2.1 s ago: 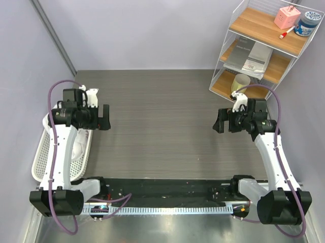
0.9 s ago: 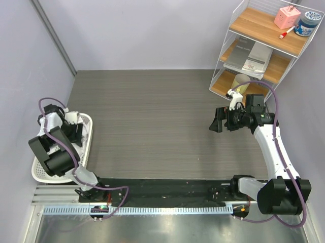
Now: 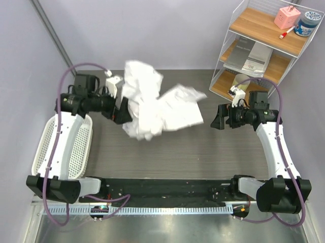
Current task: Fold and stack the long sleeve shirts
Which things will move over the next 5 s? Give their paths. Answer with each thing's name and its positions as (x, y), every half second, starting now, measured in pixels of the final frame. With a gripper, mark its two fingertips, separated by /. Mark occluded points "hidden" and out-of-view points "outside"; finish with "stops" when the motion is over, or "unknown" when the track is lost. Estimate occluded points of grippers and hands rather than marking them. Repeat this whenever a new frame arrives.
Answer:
white long sleeve shirt: (155, 105) (162, 130) (162, 130) (163, 130) (171, 132) (184, 136) (185, 132) (187, 130) (182, 128) (176, 133) (174, 138)
robot's left gripper: (119, 110)/(132, 119) (118, 136)/(129, 143) (144, 139)/(150, 151) (155, 147)/(156, 149) (183, 145)/(183, 145) (167, 131)/(169, 145) (147, 114)/(152, 126) (152, 113)/(152, 125) (128, 132)/(133, 140) (126, 116)/(135, 123) (146, 113)/(153, 123)
robot's right gripper: (211, 125)/(225, 122) (196, 135)/(207, 129) (192, 143)/(202, 137) (195, 143)/(195, 143) (208, 117)/(208, 117) (218, 95)/(218, 95) (222, 77)/(222, 77) (237, 53)/(237, 53) (230, 38)/(230, 38) (195, 92)/(195, 92) (183, 130)/(189, 118)

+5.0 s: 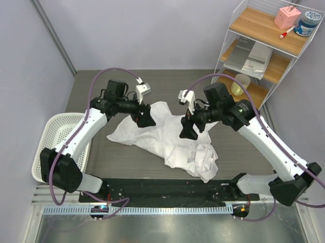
white long sleeve shirt: (174, 138) (174, 138) (174, 138) (174, 138) (175, 138) (178, 135) (180, 126) (178, 85) (203, 86) (191, 106) (174, 127)
robot's left gripper: (149, 112)/(156, 123) (129, 127)/(134, 137) (121, 134)/(126, 144) (117, 134)/(122, 143) (117, 139)/(121, 149) (115, 136)/(117, 148) (119, 126)/(119, 127) (107, 79)/(107, 79) (75, 86)/(75, 86) (63, 71)/(64, 71) (118, 91)/(118, 91)
robot's right gripper: (180, 135)/(185, 122) (198, 121)/(205, 115) (193, 113)/(198, 107) (193, 118)/(196, 115) (196, 117)/(196, 117) (199, 107)/(199, 107) (209, 91)/(209, 91) (238, 37)/(238, 37) (309, 31)/(310, 31) outside (221, 65)/(221, 65)

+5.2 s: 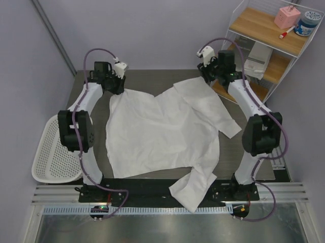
white long sleeve shirt: (169, 134) (169, 132) (169, 131) (168, 130) (166, 129) (166, 128) (166, 127) (166, 127) (166, 127) (165, 122) (165, 120)
robot's left gripper: (121, 89)/(124, 91) (122, 103)/(130, 109) (133, 142)/(137, 148) (130, 141)/(134, 147) (128, 139)/(132, 144) (125, 133)/(127, 135) (159, 140)/(159, 154) (188, 186)/(179, 198) (184, 193)/(183, 194) (172, 136)/(172, 136) (168, 129)/(172, 138)
robot's right gripper: (202, 74)/(208, 69) (210, 95)/(218, 89) (221, 126)/(225, 125) (218, 127)/(222, 128) (213, 130)/(215, 131) (226, 124)/(227, 124) (222, 127)/(229, 126) (208, 140)/(213, 140) (209, 142)/(214, 141) (211, 140)/(215, 139) (211, 135)/(215, 134)

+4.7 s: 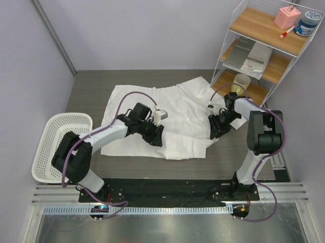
robot's left gripper: (159, 142)/(163, 145) (186, 129)/(187, 140) (191, 143)/(190, 149) (186, 134)/(186, 134) (177, 122)/(177, 122) (173, 111)/(173, 111) (176, 107)/(176, 107) (162, 100)/(175, 113) (179, 99)/(180, 124) (184, 124)/(184, 124) (188, 154)/(187, 154)
robot's right gripper: (211, 138)/(216, 137) (210, 133)/(215, 132) (209, 134)/(212, 134) (211, 140)/(213, 140) (213, 136)/(216, 135) (207, 122)/(217, 111) (187, 111)/(194, 104) (188, 103)/(188, 103) (188, 125)/(188, 125) (193, 130)/(196, 117) (218, 97)/(232, 90)

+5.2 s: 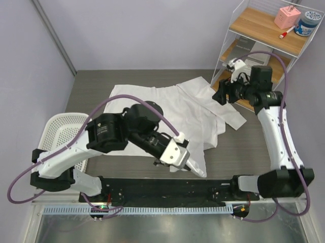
white long sleeve shirt: (166, 122) (166, 127) (165, 129) (165, 132) (166, 134) (165, 135) (163, 137) (163, 137) (163, 137) (162, 136) (161, 135)
robot's left gripper: (192, 170)/(192, 171) (177, 157)/(177, 158) (145, 155)/(145, 155) (133, 158)/(136, 166) (132, 140)/(137, 146) (125, 142)/(129, 148) (117, 145)/(122, 151) (122, 137)/(129, 146) (122, 136)/(130, 145) (125, 124)/(135, 132) (146, 64)/(156, 74)
robot's right gripper: (212, 97)/(222, 92) (198, 140)/(202, 137) (207, 157)/(209, 154) (217, 157)/(221, 154) (209, 135)/(213, 131) (207, 145)/(210, 141) (209, 133)/(216, 127) (225, 132)/(236, 121) (232, 128)/(236, 124) (207, 80)/(207, 80) (173, 65)/(173, 65)

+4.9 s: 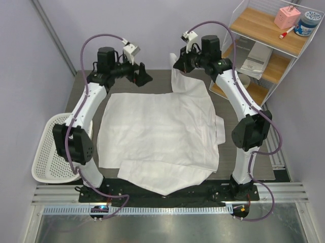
robot's left gripper: (143, 69)/(153, 79) (165, 65)/(173, 73) (153, 61)/(158, 63) (133, 72)/(143, 77) (124, 86)/(133, 90) (123, 89)/(131, 94) (121, 107)/(128, 112) (119, 111)/(126, 116) (122, 101)/(130, 103) (111, 114)/(119, 116) (112, 88)/(121, 91)
robot's right gripper: (174, 66)/(175, 65) (170, 61)/(170, 61) (171, 61)/(171, 61) (176, 55)/(177, 55) (188, 45)/(188, 45) (179, 79)/(180, 78) (178, 98)/(188, 86) (193, 119)/(200, 112) (198, 107)/(204, 103) (200, 112)/(204, 109) (202, 91)/(208, 88)

